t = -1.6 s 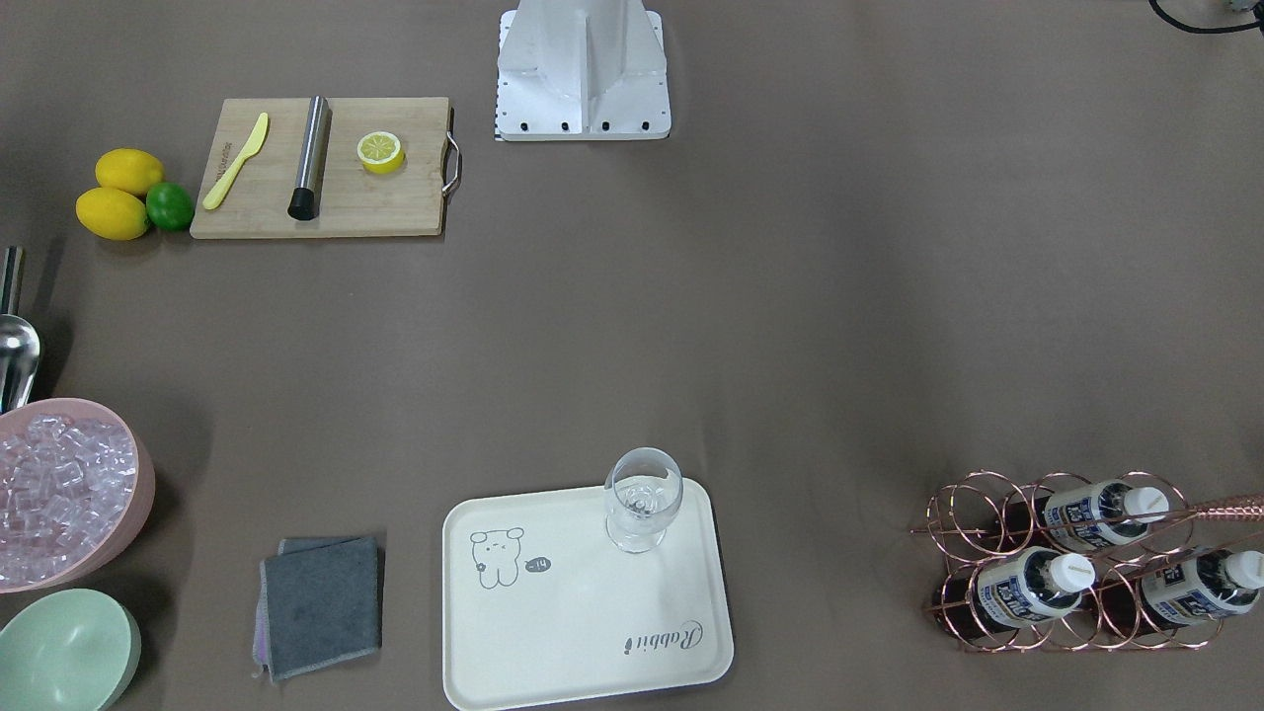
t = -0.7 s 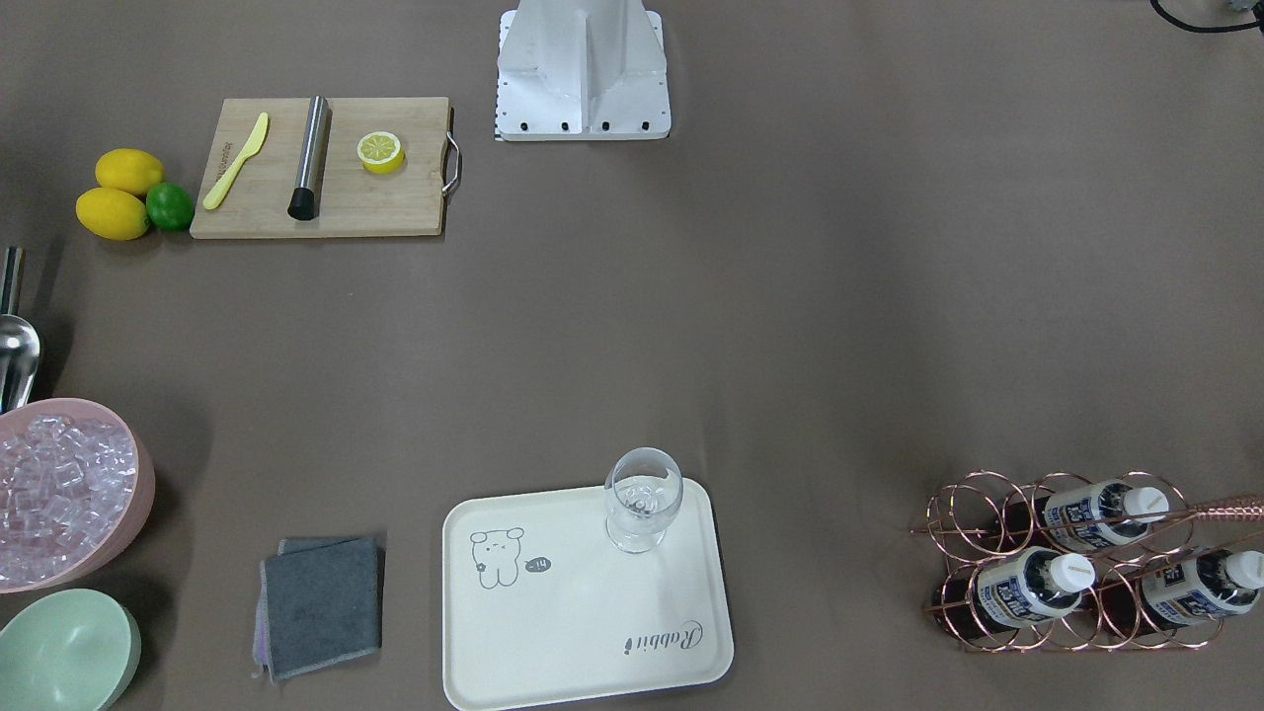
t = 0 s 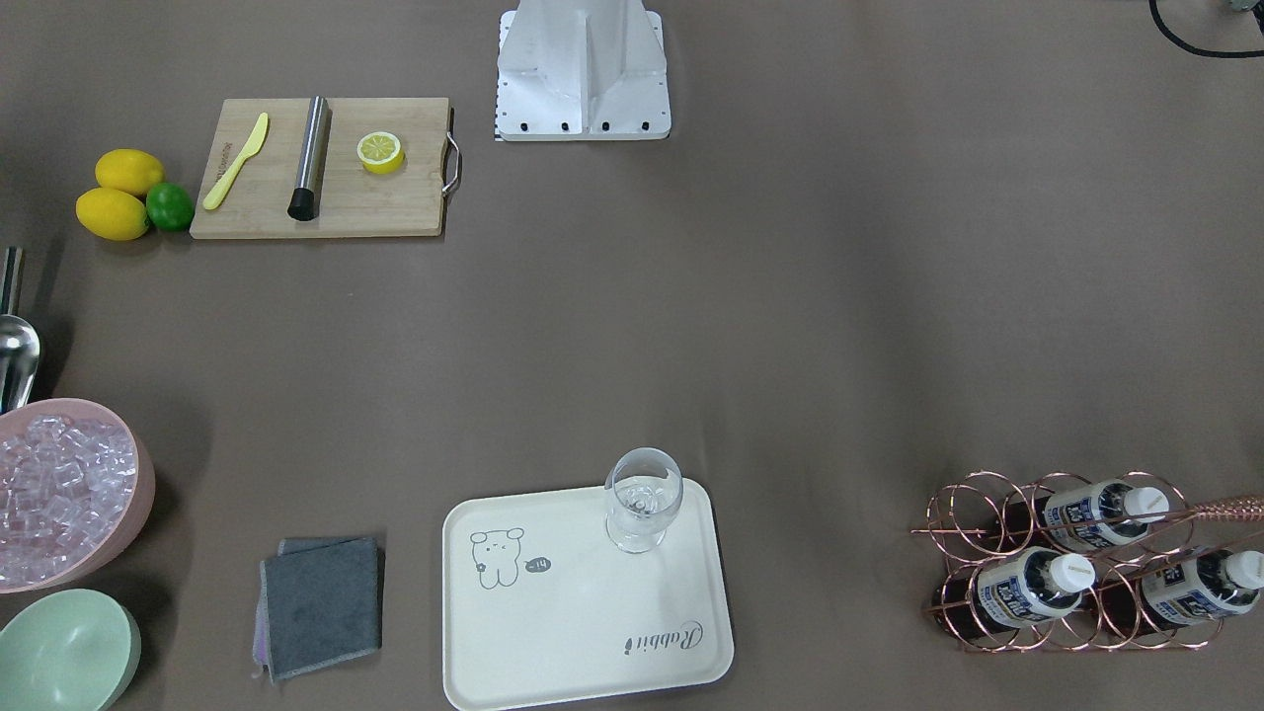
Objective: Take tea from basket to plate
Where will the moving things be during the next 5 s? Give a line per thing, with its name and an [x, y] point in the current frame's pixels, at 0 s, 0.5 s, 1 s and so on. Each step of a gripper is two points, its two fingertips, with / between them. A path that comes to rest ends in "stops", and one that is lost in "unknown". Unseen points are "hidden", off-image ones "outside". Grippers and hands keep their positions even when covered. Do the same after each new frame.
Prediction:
copper wire basket: [1082, 557] [1082, 557] [1082, 557] [1082, 557] [1082, 557] [1084, 556] [1101, 553] [1117, 549] [1059, 531] [997, 512] [925, 470]
tea bottle with white cap: [1015, 591] [1015, 591] [1015, 591] [1015, 591] [1015, 591] [1017, 591] [1035, 594] [1052, 596] [994, 582] [932, 566] [860, 526]
tea bottle with white cap: [1082, 515] [1082, 515] [1082, 515] [1082, 515] [1082, 515] [1084, 515] [1102, 511] [1119, 508] [1061, 488] [1001, 467] [929, 425]
tea bottle with white cap: [1181, 591] [1181, 591] [1181, 591] [1181, 591] [1181, 591] [1183, 590] [1202, 585] [1220, 581] [1168, 564] [1113, 548] [1042, 507]
robot's left gripper: outside outside/[1238, 489] outside/[1212, 460] outside/[1222, 443] outside/[1229, 449] outside/[1232, 466] outside/[1239, 488] outside outside [1262, 512]/[1245, 484] [1048, 398]/[1033, 374]

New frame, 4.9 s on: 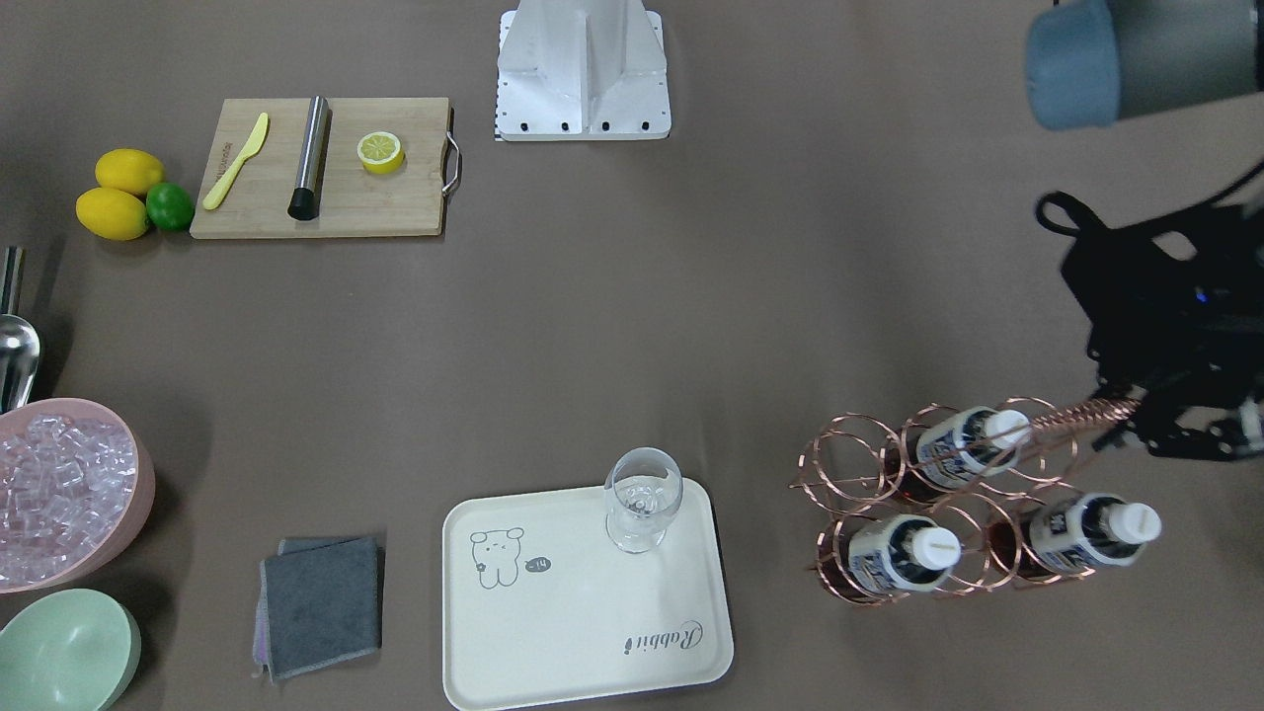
copper wire basket: [952, 498] [846, 392] [780, 354] [717, 321] [633, 279] [623, 264] [618, 251] [613, 242] [610, 245] stops
tea bottle with white cap: [887, 555] [783, 444] [724, 409] [669, 380] [567, 325] [555, 309] [550, 295] [545, 285] [542, 289] stops
tea bottle with white cap: [956, 452] [854, 348] [787, 312] [723, 282] [635, 241] [624, 227] [619, 215] [613, 206] stops
tea bottle with white cap: [1072, 535] [956, 426] [888, 379] [823, 339] [727, 302] [713, 289] [704, 276] [696, 267] stops
robot's left gripper: [1102, 437]/[1086, 412] [942, 298]/[929, 278] [832, 231]/[818, 214] [741, 190]/[728, 174] [669, 164]/[660, 148] [631, 152]/[625, 136] [627, 155]/[622, 140] [624, 158]/[619, 143] [617, 161]/[612, 146] stops
robot's right gripper: outside outside outside outside outside outside outside outside [60, 299]/outside [150, 304]/[65, 321] [247, 298]/[167, 314]

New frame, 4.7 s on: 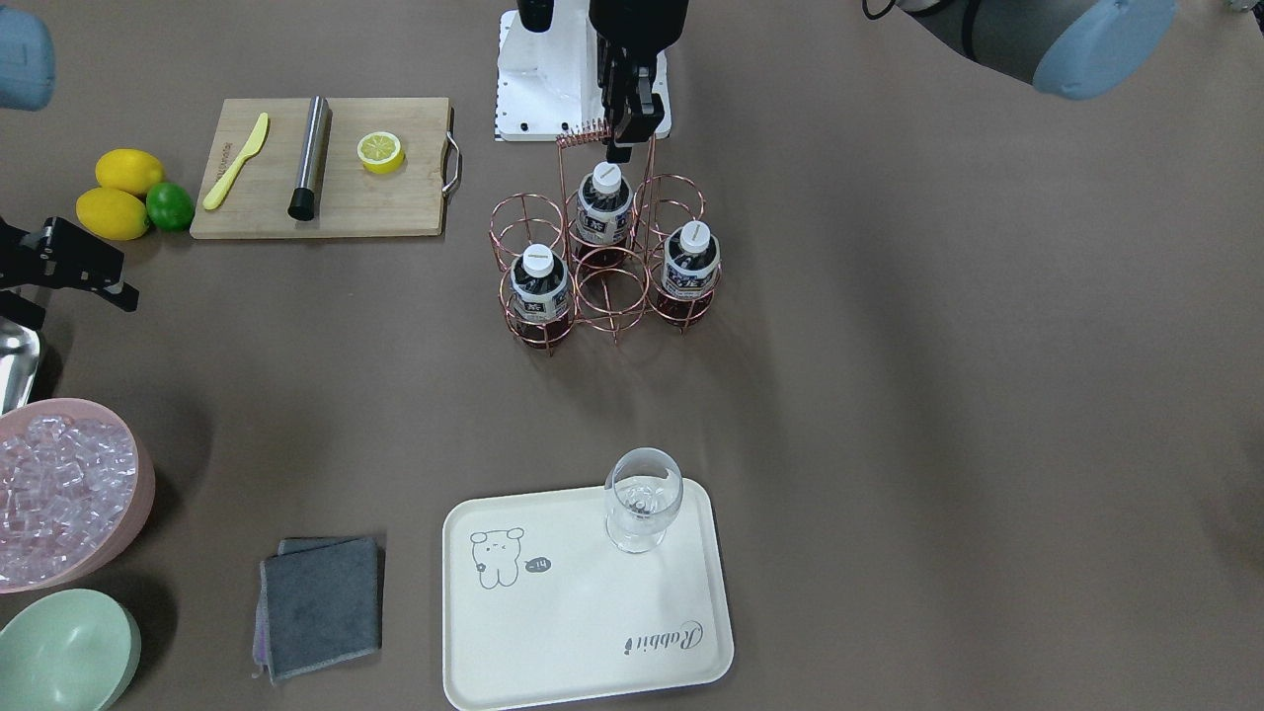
robot's right gripper: [198, 299]/[117, 316] [282, 301]/[201, 317] [374, 292]/[292, 309] [442, 286]/[362, 298] [502, 286]/[421, 286] [525, 298]/[448, 280] [538, 311]/[467, 277] [543, 310]/[477, 270] [558, 295]/[493, 252] [572, 282]/[508, 240] [563, 264]/[530, 242]

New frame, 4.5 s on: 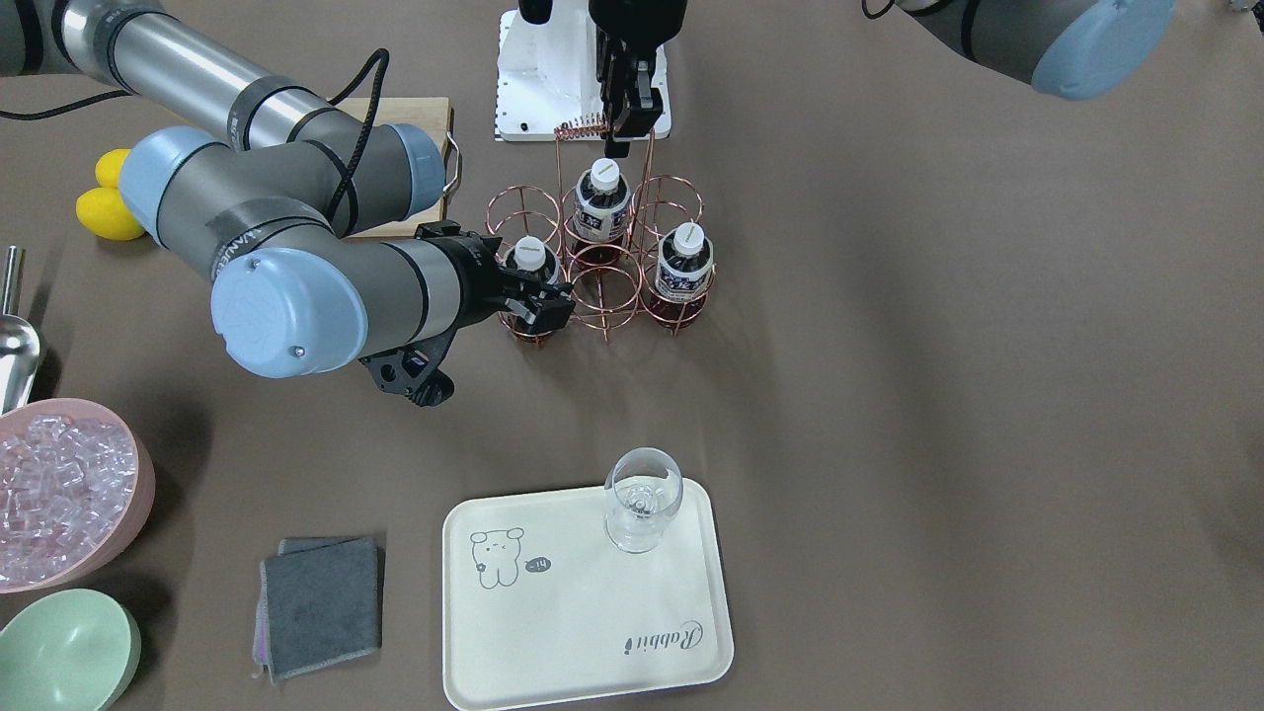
tea bottle with white cap: [531, 286] [533, 286] [536, 286] [536, 283] [530, 272] [524, 261] [518, 250] [492, 250] [459, 295] [426, 340] [406, 401]
robot's right gripper: [571, 283]/[507, 240] [563, 265]/[529, 242] [559, 260]/[531, 241] [552, 250]/[528, 233] [557, 235]/[533, 217] [555, 203]/[531, 184] [534, 198]/[510, 177] [501, 186]/[476, 162] [451, 227]/[428, 203] [417, 316]/[396, 291] [403, 382]/[382, 356]

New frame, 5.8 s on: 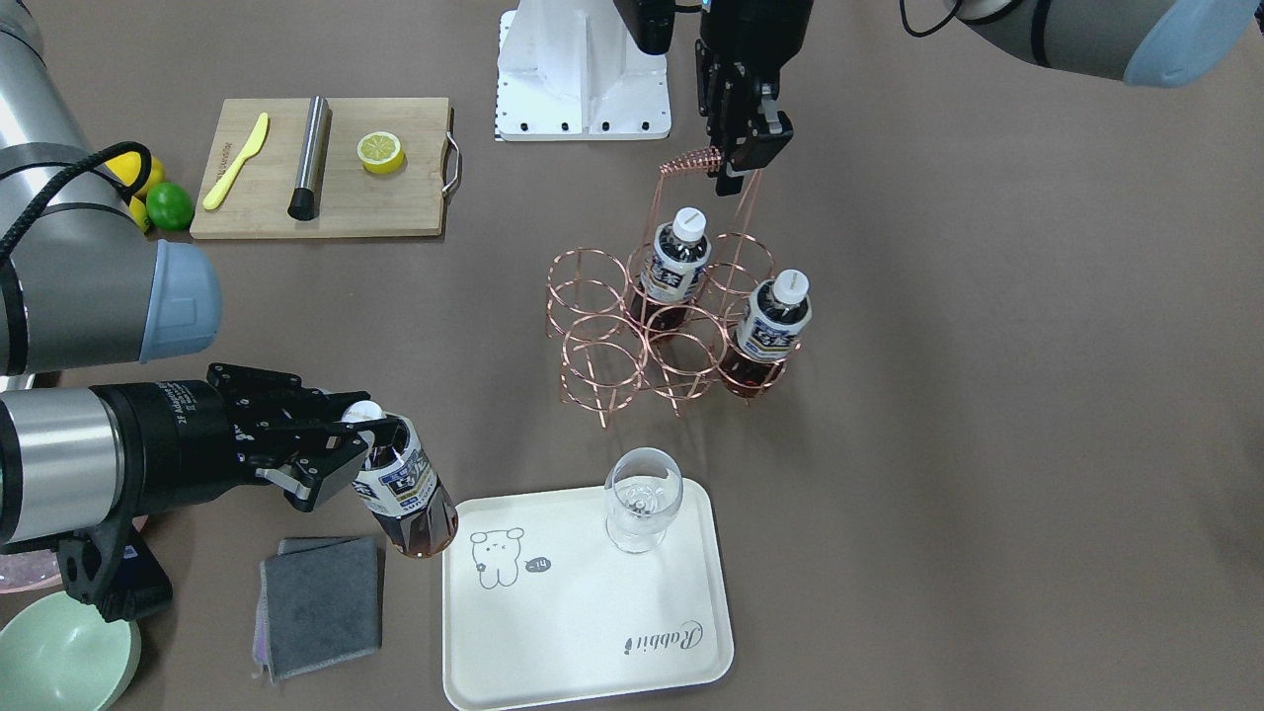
copper wire basket: [668, 312] [831, 327] [995, 343] [1098, 377] [1155, 427] [1189, 465] [1187, 479] [1181, 474] [1176, 470] [1173, 464] [1171, 459]
tea bottle with white cap: [401, 480] [421, 501] [442, 522] [450, 541] [450, 557] [449, 577] [447, 601] [448, 621] [449, 636] [451, 644] [453, 653]
tea bottle with white cap: [671, 271] [834, 284] [996, 298] [1104, 334] [1171, 387] [1211, 426] [1209, 437] [1205, 434] [1200, 430] [1194, 424] [1188, 418]
tea bottle with white cap: [764, 332] [934, 346] [1103, 361] hidden hidden hidden hidden hidden hidden hidden hidden
robot's left gripper: [755, 198]/[746, 183] [966, 207]/[952, 192] [1203, 220]/[1184, 203] outside outside outside outside outside outside outside outside
robot's right gripper: [398, 427]/[374, 406] [406, 427]/[378, 415] [418, 441]/[388, 436] [418, 456]/[387, 455] [411, 482]/[379, 483] [411, 507]/[377, 510] [405, 534]/[370, 539] [411, 556]/[376, 563] [418, 581]/[381, 588] [424, 601]/[386, 610] [423, 615]/[384, 626]

